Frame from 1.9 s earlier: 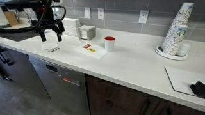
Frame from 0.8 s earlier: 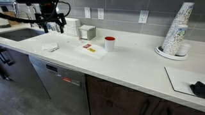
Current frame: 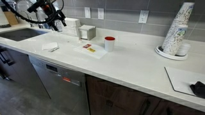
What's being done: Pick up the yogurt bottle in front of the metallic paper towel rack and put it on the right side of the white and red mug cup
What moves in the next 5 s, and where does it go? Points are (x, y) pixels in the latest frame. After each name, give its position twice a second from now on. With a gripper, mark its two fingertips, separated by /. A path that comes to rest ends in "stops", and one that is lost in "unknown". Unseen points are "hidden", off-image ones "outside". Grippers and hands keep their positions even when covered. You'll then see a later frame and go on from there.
gripper: (66, 26)/(58, 31) (69, 26)/(63, 32) (71, 24)/(65, 31) (74, 27)/(69, 33) (76, 30)/(72, 36) (78, 32)/(75, 38) (79, 34)/(76, 40) (80, 37)/(78, 40) stops

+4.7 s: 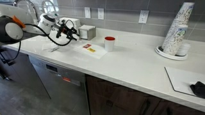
small white yogurt bottle with red lid: (80, 40) (80, 40) (81, 39) (80, 37) (80, 34) (80, 31) (87, 26) (97, 24) (108, 27) (118, 32) (125, 38)
gripper: (80, 36)/(77, 40) (81, 37)/(79, 40) (80, 38)/(80, 39) (79, 36)/(79, 37) (77, 34)/(77, 34) (81, 28)/(81, 29) (86, 23)/(86, 23) (97, 22)/(97, 22) (108, 23)/(108, 23) (120, 30)/(120, 30) (125, 35)/(125, 35)

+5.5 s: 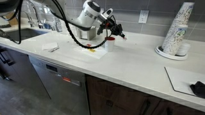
small white yogurt bottle with red lid: (125, 40) (124, 40) (124, 41) (125, 44) (128, 49) (130, 53) (130, 54) (130, 55) stops
gripper: (124, 37)/(124, 37) (124, 37)/(124, 37) (124, 37)/(124, 37) (125, 39)/(125, 39) (128, 46)/(128, 46) (130, 49)/(129, 49) (130, 51)/(130, 51) (131, 51)/(130, 52) (132, 51)/(130, 52) (135, 41)/(128, 45) (130, 39)/(122, 45)

